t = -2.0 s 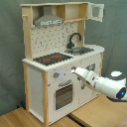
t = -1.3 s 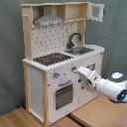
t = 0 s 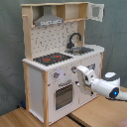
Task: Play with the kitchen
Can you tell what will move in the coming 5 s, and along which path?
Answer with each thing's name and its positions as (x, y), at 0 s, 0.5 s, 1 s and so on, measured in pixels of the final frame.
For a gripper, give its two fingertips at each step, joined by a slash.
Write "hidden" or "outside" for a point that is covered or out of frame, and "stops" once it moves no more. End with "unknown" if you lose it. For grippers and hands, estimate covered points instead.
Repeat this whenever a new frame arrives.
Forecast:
white oven door with window and grey handle: (64, 97) (64, 97) (64, 97) (64, 97) (64, 97) (64, 97) (64, 97) (65, 98) (67, 99) (68, 100) (69, 101)
gripper: (74, 72)/(75, 81) (74, 74)/(76, 84) (75, 77)/(76, 87) (74, 76)/(74, 86) (71, 76)/(72, 86) (68, 76)/(69, 86) (68, 81)/(68, 81) (70, 82)/(70, 82) (72, 84)/(72, 84) (73, 85)/(73, 85) (74, 86)/(74, 86)

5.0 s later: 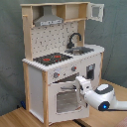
gripper: (74, 86)/(74, 86) (75, 87)/(75, 87) (75, 88)/(75, 89) (75, 82)/(76, 92) (76, 86)/(76, 86) (77, 82)/(77, 88) (78, 79)/(79, 89) (80, 76)/(81, 86) (81, 68)/(82, 79) (82, 59)/(83, 70) (84, 51)/(85, 62)

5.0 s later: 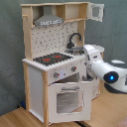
gripper: (84, 51)/(85, 62) (86, 47)/(89, 58) (87, 45)/(91, 56) (87, 45)/(93, 55) (87, 46)/(94, 55) (87, 47)/(95, 56) (87, 50)/(96, 58) (89, 54)/(98, 61) (92, 58)/(102, 64) (94, 62)/(105, 67) (95, 66)/(107, 70)

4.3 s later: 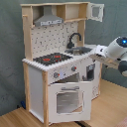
gripper: (94, 61)/(105, 66) (95, 65)/(106, 69) (95, 68)/(106, 72) (93, 71)/(104, 73) (90, 73)/(101, 74) (86, 74)/(97, 74) (82, 75)/(93, 75) (79, 77)/(89, 76) (78, 81)/(88, 80) (80, 81)/(84, 81) (82, 82)/(82, 82)

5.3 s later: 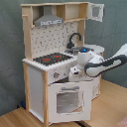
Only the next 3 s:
white oven door with window and grey handle: (70, 102) (70, 102) (70, 103) (71, 105) (71, 106) (71, 108) (71, 108)
gripper: (81, 85)/(81, 85) (79, 87)/(79, 87) (77, 92)/(77, 92) (76, 94)/(76, 94) (77, 97)/(77, 97) (77, 94)/(77, 94) (71, 91)/(82, 94)

